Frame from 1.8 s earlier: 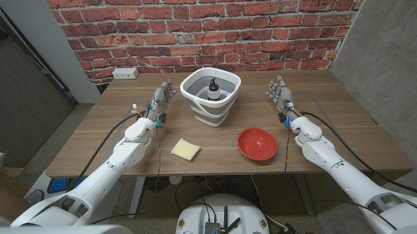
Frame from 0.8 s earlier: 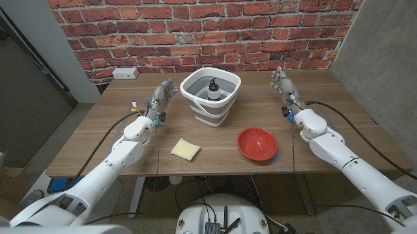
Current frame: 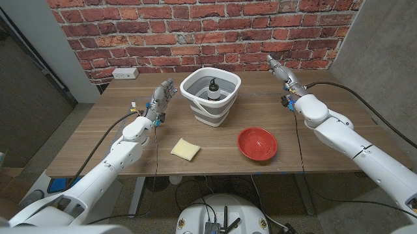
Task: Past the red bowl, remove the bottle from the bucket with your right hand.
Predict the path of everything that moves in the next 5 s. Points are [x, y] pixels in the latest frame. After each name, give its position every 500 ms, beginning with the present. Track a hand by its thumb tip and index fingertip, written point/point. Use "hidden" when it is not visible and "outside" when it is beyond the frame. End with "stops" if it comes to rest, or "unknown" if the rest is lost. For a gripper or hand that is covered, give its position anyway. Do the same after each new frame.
right robot hand: [268, 56]/[269, 61] [259, 51]/[262, 55] [246, 50]/[252, 47] [234, 53]/[242, 45] [224, 58]/[233, 46] [215, 64]/[223, 47] [208, 70]/[213, 52] [205, 77]/[207, 59] [205, 83]/[204, 68] [206, 86]/[206, 72] [208, 90]/[207, 76]

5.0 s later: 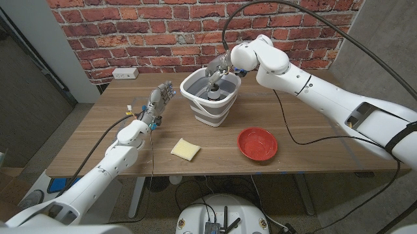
squeeze bottle with black cap: [214, 97] [214, 97] [214, 97] [214, 97] [214, 97] [214, 97] [214, 97] [214, 97] [214, 95] [214, 91] [215, 86]
right robot hand: [208, 90]/[207, 76] [208, 93]/[208, 79] [208, 95]/[208, 81] [208, 96]/[208, 83] [209, 97]/[209, 84] [210, 96]/[209, 85] [211, 95]/[210, 86] [211, 95]/[210, 86] [210, 94]/[209, 84] [210, 90]/[208, 80] [210, 85]/[208, 75]

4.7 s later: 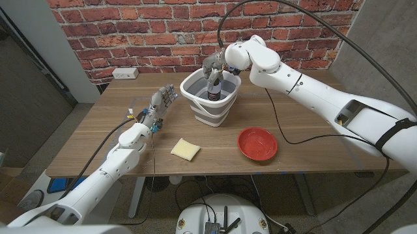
squeeze bottle with black cap: [214, 90] [215, 84] [216, 78] [218, 72] [222, 67] [227, 62] [234, 58] [241, 54] [249, 51] [258, 52] [268, 57]
right robot hand: [210, 88]/[208, 78] [210, 82]/[208, 72] [212, 76]/[210, 66] [214, 68]/[212, 60] [220, 61]/[218, 54] [226, 55]/[225, 48] [234, 50]/[235, 43] [244, 45]/[245, 39] [254, 42]/[257, 36] [264, 43]/[268, 37] [273, 48]/[278, 42]

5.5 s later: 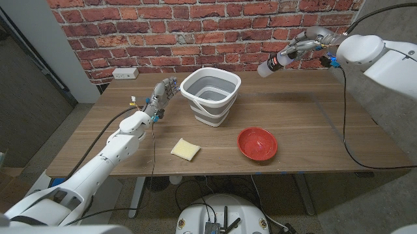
squeeze bottle with black cap: [277, 62] [281, 65] [281, 70] [278, 76] [274, 82] [271, 87] [270, 90] [268, 93] [267, 95] stops
right robot hand: [282, 53]/[287, 47] [285, 56]/[290, 50] [284, 60]/[288, 54] [279, 66]/[283, 59] [274, 72]/[278, 65] [269, 78]/[273, 69] [267, 81]/[270, 72] [265, 84]/[269, 74] [264, 86]/[267, 76] stops

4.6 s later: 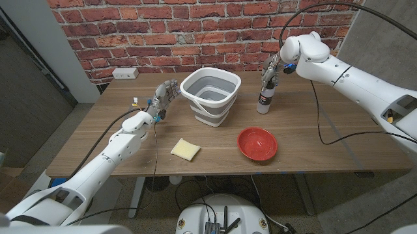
right robot hand: [263, 88]/[267, 77] [263, 88]/[266, 78] [262, 89]/[265, 78] [261, 89]/[264, 79] [259, 90]/[263, 79] [256, 92]/[260, 78] [253, 93]/[258, 77] [253, 92]/[258, 76] [251, 90]/[259, 75] [252, 86]/[262, 73] [255, 81]/[266, 71]

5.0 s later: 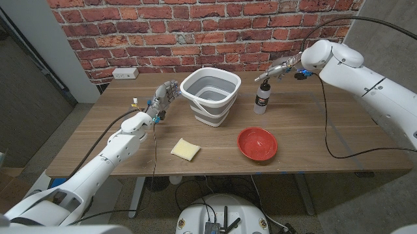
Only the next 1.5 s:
right robot hand: [255, 81]/[266, 71] [259, 75]/[268, 70] [264, 68]/[272, 69] [274, 63]/[276, 68]

